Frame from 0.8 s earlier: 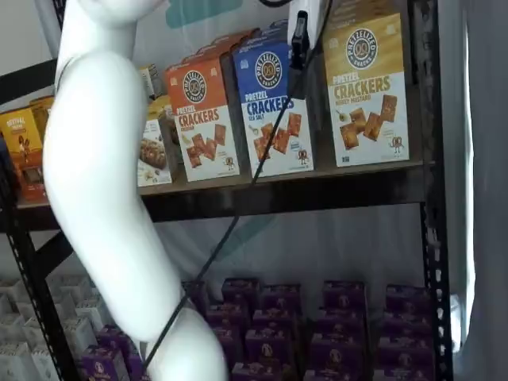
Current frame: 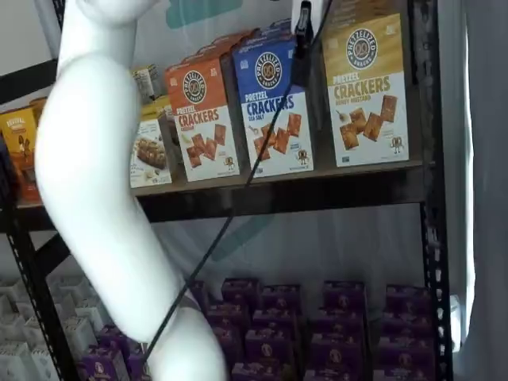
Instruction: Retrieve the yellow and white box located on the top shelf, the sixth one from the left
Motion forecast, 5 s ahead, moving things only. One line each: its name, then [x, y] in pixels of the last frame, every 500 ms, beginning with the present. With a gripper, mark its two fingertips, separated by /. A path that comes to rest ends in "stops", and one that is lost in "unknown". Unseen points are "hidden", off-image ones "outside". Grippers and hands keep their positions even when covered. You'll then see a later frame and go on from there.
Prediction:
robot gripper: [300, 85]/[330, 79] [311, 73]/[340, 68] [322, 61]/[349, 57] [333, 48]/[359, 46] [339, 54]/[364, 50] [341, 56]/[365, 51] [340, 58]/[364, 53] [340, 59]/[361, 54] [340, 60]/[358, 54] [340, 62]/[356, 55] [338, 62]/[350, 55]

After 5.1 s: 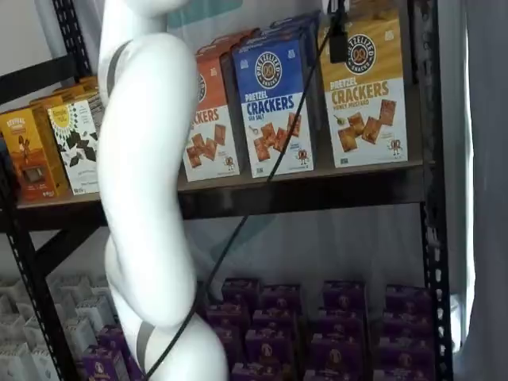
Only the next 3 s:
yellow and white pretzel crackers box: [366, 94] [366, 87] [357, 95] [333, 116] [307, 138] [295, 150] [285, 160]
robot gripper: [338, 62]/[349, 55] [338, 56]/[348, 49] [327, 58]/[339, 51] [302, 78]/[314, 70] [276, 101]/[290, 93] [263, 113]/[278, 104] [254, 122]/[268, 113]

